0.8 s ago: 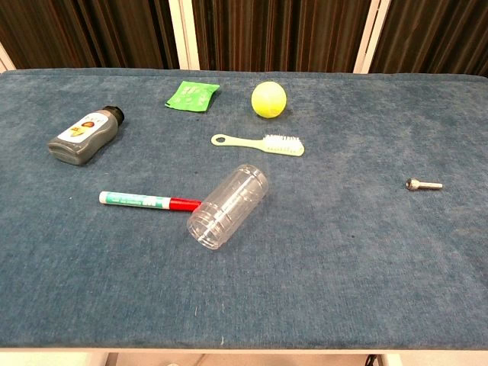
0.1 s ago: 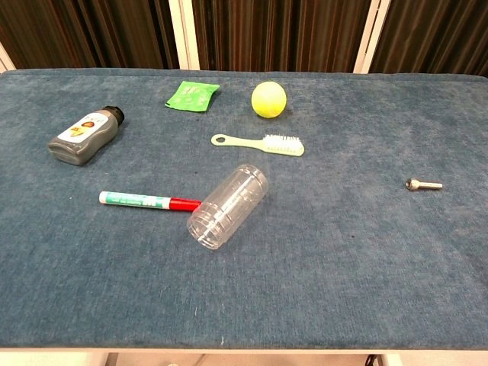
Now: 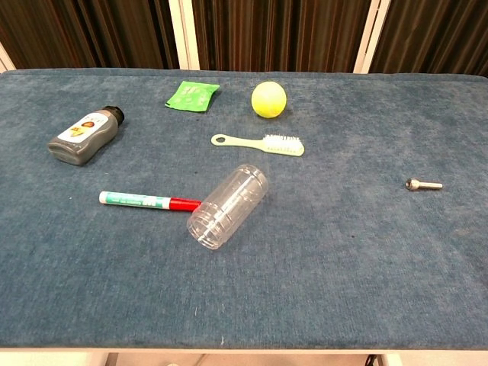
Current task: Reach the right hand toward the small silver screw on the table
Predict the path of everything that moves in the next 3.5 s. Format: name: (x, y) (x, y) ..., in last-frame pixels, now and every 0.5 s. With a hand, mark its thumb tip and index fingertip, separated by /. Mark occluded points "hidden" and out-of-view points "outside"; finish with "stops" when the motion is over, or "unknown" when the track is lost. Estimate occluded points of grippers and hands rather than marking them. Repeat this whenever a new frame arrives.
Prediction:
small silver screw: (423, 185) (423, 185) (423, 185) (423, 185) (423, 185) (423, 185) (414, 167) (405, 150)
right robot hand: outside outside outside (478, 178)/(472, 154) (437, 182)/(432, 165) (426, 191)/(423, 177) (414, 175)/(414, 163) (403, 156)/(405, 146)

